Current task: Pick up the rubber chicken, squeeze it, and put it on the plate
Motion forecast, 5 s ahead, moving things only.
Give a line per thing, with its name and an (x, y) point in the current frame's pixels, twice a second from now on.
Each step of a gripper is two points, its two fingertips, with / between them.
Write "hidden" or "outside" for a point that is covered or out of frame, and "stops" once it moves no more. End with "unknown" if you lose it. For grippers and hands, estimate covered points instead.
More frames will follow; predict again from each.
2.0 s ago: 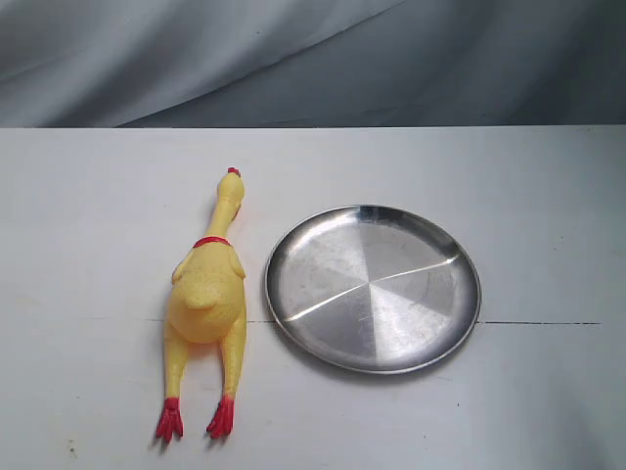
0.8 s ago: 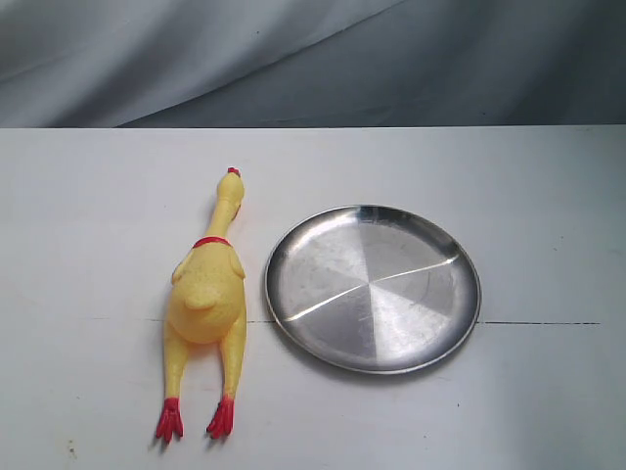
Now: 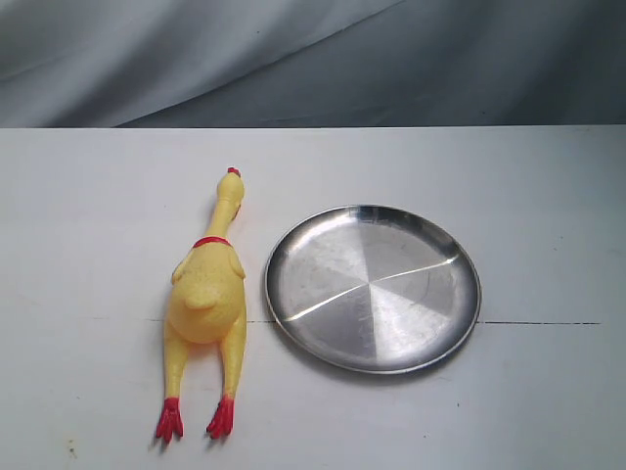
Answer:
yellow rubber chicken: (207, 298) (207, 298) (207, 298) (207, 298) (207, 298) (207, 298) (207, 298) (207, 298) (205, 300) (209, 249) (222, 119)
robot's left gripper: outside (26, 188)/(27, 188) (48, 221)/(53, 218) (115, 300)/(141, 299) (114, 359)/(182, 354) (130, 356)/(194, 362) (146, 369)/(208, 378) (160, 360)/(217, 372) (170, 366)/(187, 369) (161, 341)/(167, 342) (187, 183)/(191, 185)
robot's right gripper: outside (526, 300)/(526, 300) (497, 248)/(497, 248) (494, 186)/(494, 186) (493, 191)/(493, 191) (493, 193)/(493, 193) (493, 196)/(493, 196) (493, 198)/(493, 198) (493, 198)/(493, 198) (493, 199)/(493, 199) (485, 200)/(485, 200)

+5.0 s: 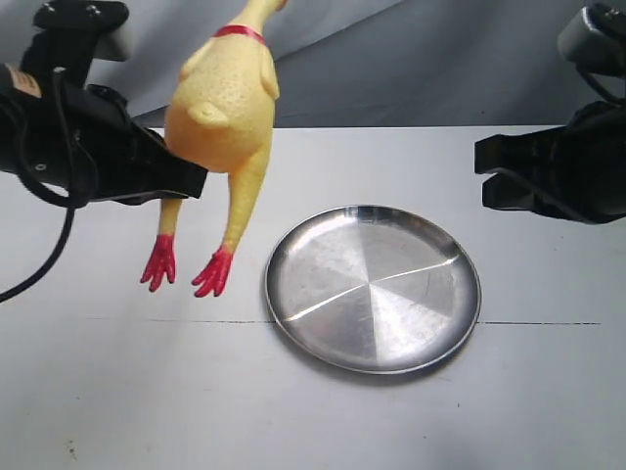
yellow rubber chicken: (222, 119) (322, 160) (354, 156) (359, 160) (377, 160) (388, 151) (388, 162) (388, 174) (387, 171) stops
robot's left gripper: (187, 183)/(191, 185) (274, 215)/(277, 216) (302, 209)/(305, 211) (312, 208)/(315, 210) (328, 224)/(331, 226) (340, 216)/(342, 217) (341, 220)/(343, 221) stops
robot's right gripper: (485, 200)/(485, 200) (453, 198)/(453, 198) (428, 144)/(430, 161) (427, 99)/(430, 184) (379, 70)/(396, 147) (364, 101)/(384, 174) (365, 124)/(372, 154) (361, 110)/(377, 168) (360, 105)/(378, 174) (364, 134)/(372, 163) (358, 116)/(381, 185)

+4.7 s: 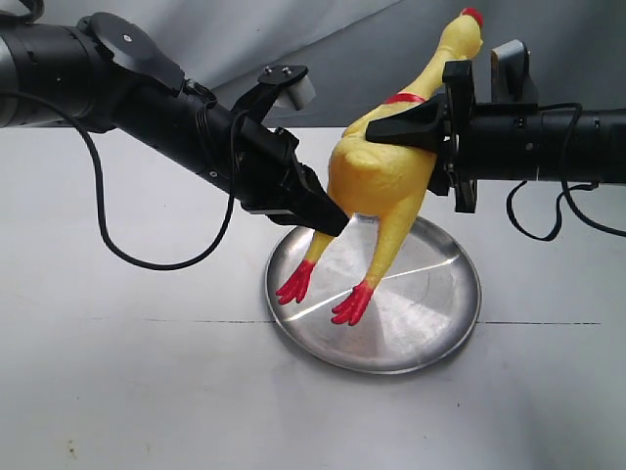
yellow rubber chicken: (387, 166) (386, 172) (385, 175) (385, 177) (382, 190) (380, 200) (378, 204) (368, 234) (376, 246) (378, 258) (371, 268)
robot's left gripper: (341, 224)/(343, 225) (341, 225)/(343, 226) (341, 226)/(342, 227) (340, 225)/(342, 226) (340, 226)/(342, 227) (331, 237)/(333, 238) (333, 249)/(334, 250) (334, 263)/(335, 264) (318, 285)/(319, 286) (348, 303)/(350, 304) (348, 314)/(349, 315)
robot's right gripper: (364, 134)/(372, 163) (358, 116)/(383, 187) (365, 133)/(373, 162) (366, 130)/(376, 165) (360, 122)/(387, 189) (397, 148)/(426, 209) (471, 153)/(475, 168) (550, 69)/(550, 69) (576, 66)/(576, 66) (570, 75)/(570, 75) (570, 77)/(570, 77)

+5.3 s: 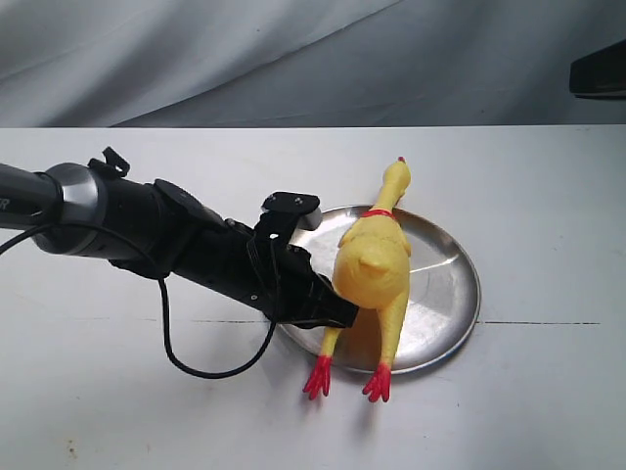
yellow rubber chicken: (372, 271) (379, 282) stops
robot's left gripper: (347, 320)/(349, 320) (343, 325)/(371, 335) (283, 289)/(317, 300) (154, 156)/(155, 156) outside outside stops
robot's right gripper: (570, 78)/(570, 78) (570, 78)/(570, 78) (572, 84)/(572, 84) (541, 172)/(541, 172) outside outside stops

